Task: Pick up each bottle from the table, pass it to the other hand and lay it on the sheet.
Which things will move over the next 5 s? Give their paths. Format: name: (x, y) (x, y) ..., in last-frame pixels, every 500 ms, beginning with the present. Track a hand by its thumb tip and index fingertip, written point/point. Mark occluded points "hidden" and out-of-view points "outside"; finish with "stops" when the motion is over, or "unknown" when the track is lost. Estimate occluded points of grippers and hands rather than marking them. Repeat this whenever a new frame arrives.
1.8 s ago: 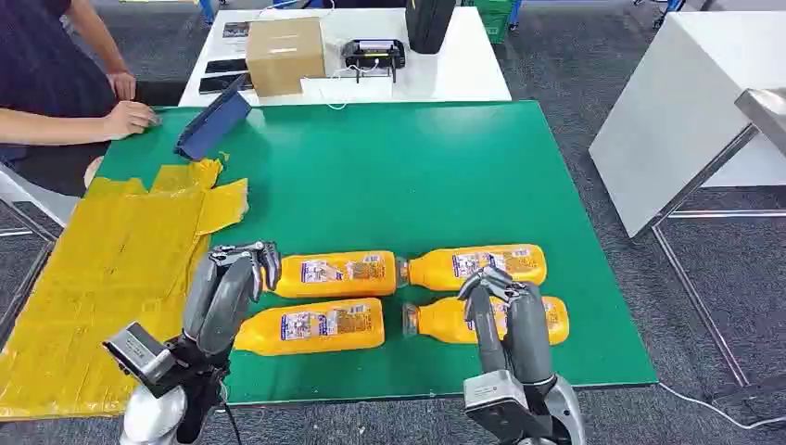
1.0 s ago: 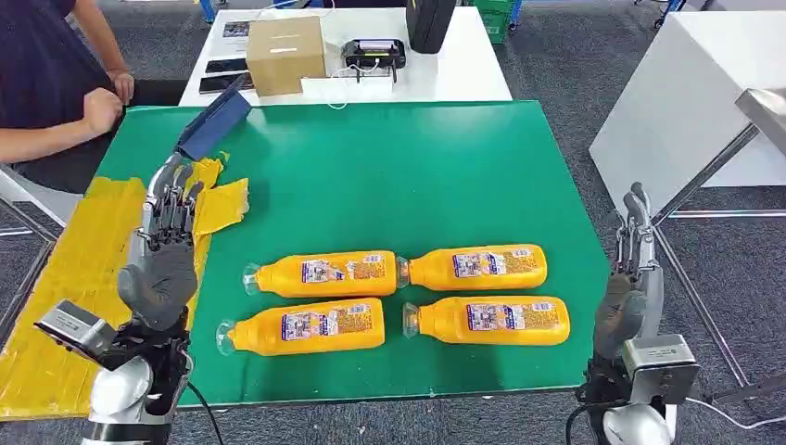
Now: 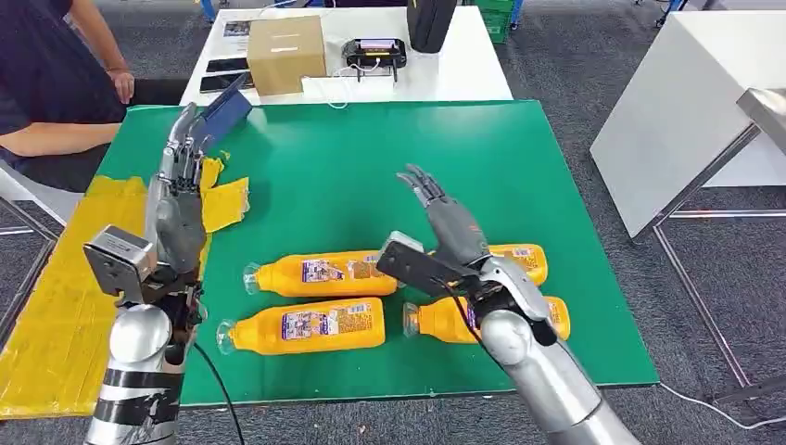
orange juice bottle: (305, 327) (305, 327) (305, 327) (303, 328) (298, 336) (302, 325) (310, 307) (333, 281) (358, 252) (366, 238) (281, 245)
left robot hand: (200, 172)/(193, 106) (209, 172)/(206, 107) (219, 172)/(218, 107) (227, 169)/(229, 106) (230, 156)/(230, 92) (132, 154)/(92, 103) (51, 178)/(14, 157) (107, 221)/(100, 191) (196, 268)/(222, 217) (233, 295)/(276, 230) (238, 299)/(264, 236)
right robot hand: (393, 240)/(399, 175) (370, 282)/(373, 221) (347, 325)/(347, 267) (328, 359)/(323, 304) (321, 360)/(312, 309) (327, 349)/(319, 302) (345, 344)/(340, 295) (359, 333)/(367, 272) (373, 320)/(394, 245) (378, 310)/(403, 229) (327, 312)/(327, 234)

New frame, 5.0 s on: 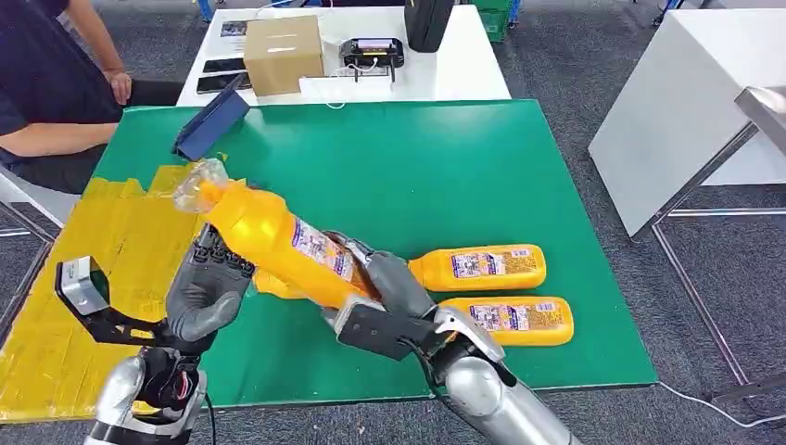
orange juice bottle: (281, 245) (252, 271) (257, 275) (264, 236) (216, 196) (208, 213) (214, 243) (219, 263) stops
orange juice bottle: (323, 274) (323, 274) (323, 274) (323, 274) (323, 274) (326, 276) (329, 279) (341, 278) (357, 275) (357, 283) (378, 242)
orange juice bottle: (473, 268) (473, 268) (473, 268) (473, 268) (473, 268) (476, 268) (479, 267) (493, 266) (510, 266) (510, 266) (529, 264)
left robot hand: (238, 299)/(264, 236) (259, 309)/(280, 229) (284, 310)/(289, 247) (294, 267)/(266, 204) (236, 222)/(237, 162) (225, 232)/(235, 179) (230, 254)/(240, 210) (242, 263)/(263, 222) (264, 242)/(300, 198) (290, 207)/(319, 162) (250, 197)/(263, 133)
right robot hand: (327, 312)/(327, 234) (300, 323)/(284, 254) (300, 327)/(289, 261) (314, 325)/(297, 247) (343, 283)/(349, 214) (354, 275)/(364, 213) (359, 277)/(367, 221) (362, 278)/(368, 227) (365, 285)/(369, 238) (372, 301)/(373, 259) (383, 270)/(403, 236)
human hand (person's right) on the left: outside outside (115, 20)/(126, 39) outside outside outside outside outside outside (111, 133)/(120, 144) (166, 240)/(155, 273)

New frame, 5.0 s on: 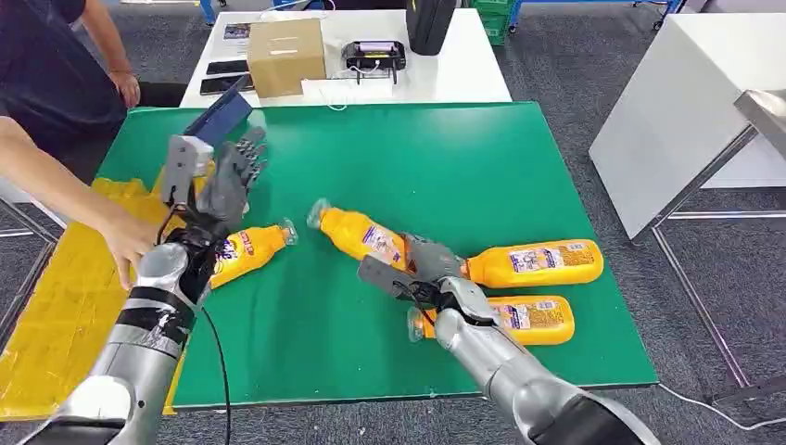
orange juice bottle: (224, 262) (138, 253) (15, 148) (149, 133) stops
orange juice bottle: (378, 242) (393, 162) (325, 191) (255, 227) (242, 225) (234, 228) (240, 213) (215, 237) (181, 271) (169, 282) (164, 278)
left robot hand: (250, 197)/(263, 133) (243, 203)/(238, 149) (292, 242)/(270, 166) (278, 252)/(281, 141) (275, 251)/(275, 136) (280, 258)/(258, 170) (264, 252)/(254, 171) (224, 268)/(230, 205) (195, 290)/(206, 238) (185, 284)/(200, 234) (185, 255)/(201, 210)
right robot hand: (383, 270)/(403, 236) (394, 229)/(430, 172) (356, 252)/(365, 183) (302, 280)/(301, 200) (290, 278)/(285, 197) (284, 282)/(283, 200) (298, 295)/(302, 197) (342, 315)/(346, 211) (406, 333)/(408, 237) (471, 350)/(469, 262) (515, 359)/(510, 286)
human hand (person's right) on the left: (166, 240)/(155, 273) (104, 225)/(86, 263) (52, 128)/(76, 173) (142, 150)/(150, 170) (130, 128)/(142, 152) (128, 127)/(142, 153) (128, 127)/(142, 154) (128, 127)/(142, 155) (128, 127)/(142, 155) (127, 154)/(131, 179) (127, 213)/(109, 236)

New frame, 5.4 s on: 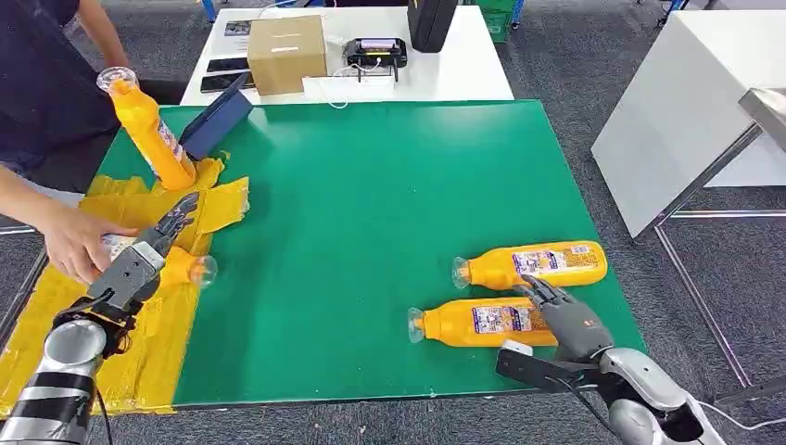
orange juice bottle: (138, 261) (128, 197) (118, 134) (109, 138) stops
orange juice bottle: (493, 321) (496, 329) (499, 338) (479, 325) (438, 232) (381, 225) (303, 265) (250, 286) (234, 288) (233, 276) (231, 253)
left robot hand: (172, 246)/(198, 195) (194, 224)/(219, 175) (216, 203)/(239, 154) (211, 219)/(227, 166) (219, 273)/(230, 181) (269, 303)/(272, 184) (278, 320)/(282, 191) (281, 327)/(287, 195) (285, 328)/(274, 223) (267, 312)/(251, 233) (234, 284)/(230, 219)
right robot hand: (510, 345)/(515, 288) (513, 353)/(514, 303) (516, 361)/(513, 318) (501, 354)/(499, 307) (445, 295)/(470, 230) (402, 289)/(416, 221) (350, 318)/(347, 245) (314, 331)/(302, 254) (301, 334)/(293, 254) (329, 344)/(330, 256) (377, 357)/(389, 257)
human hand (person's right) on the left: (136, 232)/(109, 268) (133, 196)/(129, 224) (130, 160)/(149, 179) (152, 98)/(165, 108) (167, 103)/(179, 114) stops

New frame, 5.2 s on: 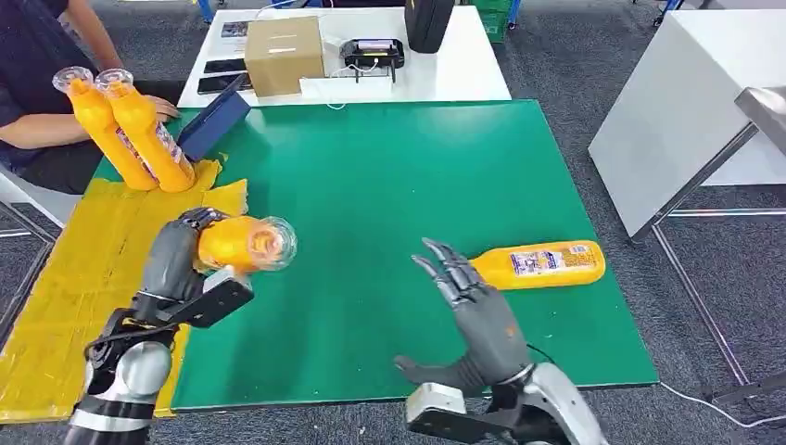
orange juice bottle: (231, 245) (168, 282) (149, 293) (161, 284) (160, 281) (130, 286) (38, 205) (59, 142) (76, 135) stops
orange juice bottle: (532, 266) (532, 266) (532, 266) (532, 266) (532, 266) (532, 266) (532, 266) (527, 265) (514, 271) (501, 273) (472, 256)
left robot hand: (221, 273)/(221, 214) (170, 303)/(177, 253) (161, 309)/(174, 260) (180, 301)/(198, 244) (209, 264)/(219, 207) (205, 223)/(226, 163) (208, 205)/(224, 145) (213, 198)/(228, 138) (217, 195)/(233, 132) (223, 189)/(238, 126) (242, 209)/(254, 135)
right robot hand: (397, 361)/(413, 257) (495, 334)/(527, 237) (555, 315)/(587, 230) (590, 301)/(613, 233) (579, 294)/(601, 240) (569, 281)/(588, 236) (565, 278)/(583, 235) (551, 282)/(565, 240) (533, 288)/(544, 244) (524, 291)/(531, 251) (493, 285)/(504, 239)
human hand (person's right) on the left: (167, 103)/(179, 116) (167, 103)/(179, 116) (134, 124)/(144, 139) (79, 158)/(85, 178) (120, 247)/(107, 267) (107, 258)/(88, 287) (64, 195)/(63, 240) (78, 166)/(93, 191) (95, 154)/(111, 172) (146, 120)/(159, 132) (166, 104)/(179, 114)

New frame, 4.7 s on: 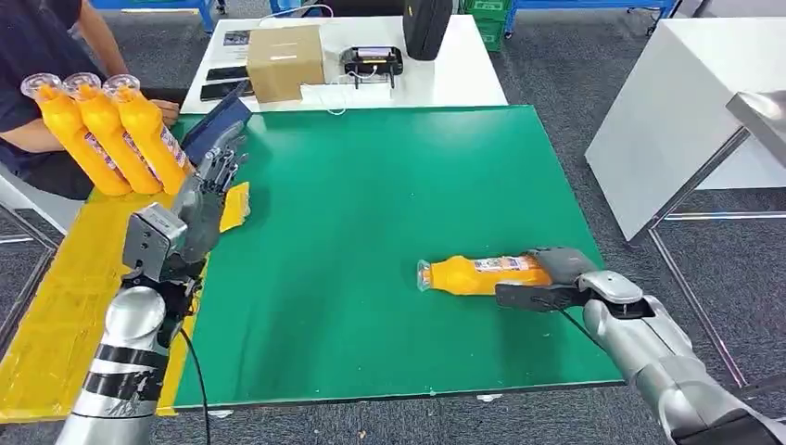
orange juice bottle: (496, 274) (457, 245) (417, 215) (365, 219) (328, 236) (298, 263) (289, 279) (279, 289) (259, 292) (259, 271) (268, 238)
left robot hand: (226, 187)/(241, 124) (253, 224)/(263, 142) (281, 262)/(284, 160) (295, 275)/(269, 173) (291, 289)/(263, 171) (292, 314)/(284, 159) (309, 329)/(331, 184) (316, 340)/(351, 218) (301, 347)/(323, 254) (291, 321)/(296, 237) (285, 278)/(264, 197)
right robot hand: (521, 293)/(526, 253) (474, 280)/(490, 229) (428, 268)/(454, 205) (391, 273)/(410, 200) (359, 290)/(372, 214) (324, 317)/(338, 242) (320, 326)/(323, 253) (318, 333)/(314, 262) (309, 342)/(308, 271) (310, 340)/(307, 263) (318, 329)/(308, 242)

